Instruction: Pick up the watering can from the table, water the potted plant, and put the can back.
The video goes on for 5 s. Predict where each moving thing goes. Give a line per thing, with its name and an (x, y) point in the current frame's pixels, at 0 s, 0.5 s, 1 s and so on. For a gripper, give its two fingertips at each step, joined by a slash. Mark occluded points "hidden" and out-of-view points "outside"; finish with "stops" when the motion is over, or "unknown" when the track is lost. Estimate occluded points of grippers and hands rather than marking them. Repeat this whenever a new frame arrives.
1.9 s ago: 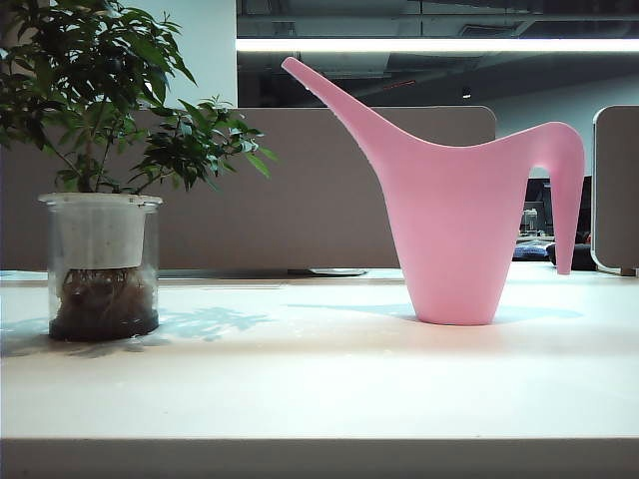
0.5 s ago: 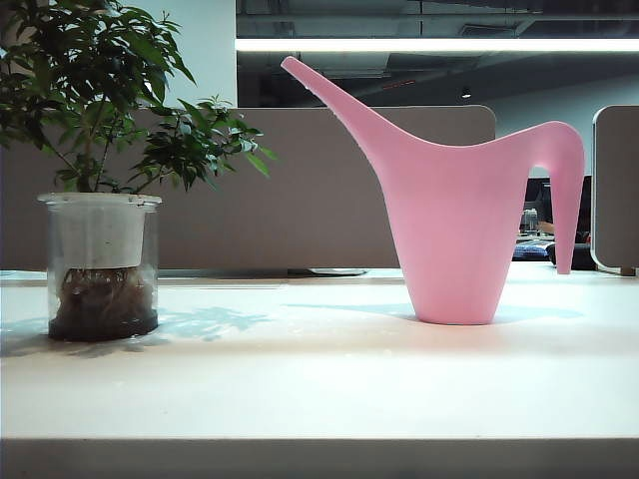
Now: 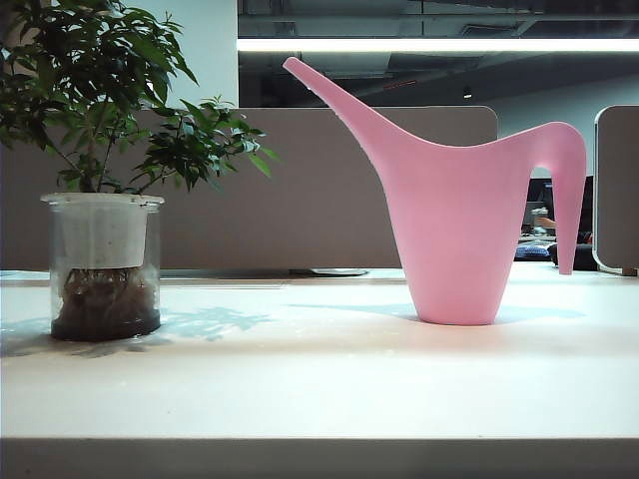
pink watering can: (455, 203) (455, 203) (455, 203) (455, 203) (455, 202) (455, 201) (458, 197) (462, 168) (441, 121) (409, 94) (385, 76)
robot's right gripper: outside (603, 133)/outside (569, 170)/(635, 175) (546, 201)/(615, 206) (537, 221)/(592, 223) (539, 192)/(589, 192) (550, 200)/(576, 200) (550, 150)/(576, 148) (522, 75)/(545, 65) (454, 15)/(474, 0) (451, 2)/outside

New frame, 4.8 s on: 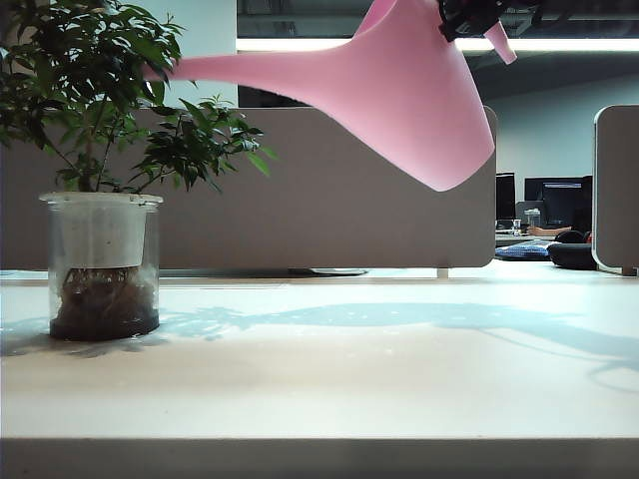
pink watering can: (389, 79) (378, 72) (361, 85) (346, 102) (363, 89) (401, 109) (409, 181) (410, 198) stops
robot's right gripper: (450, 1)/outside outside (377, 12)/outside (379, 4)/outside (430, 39)/(448, 26) (493, 119)/(514, 121) (494, 198)/(515, 201) (490, 198)/(519, 201) (500, 176)/(537, 178) (559, 117)/(564, 118) outside

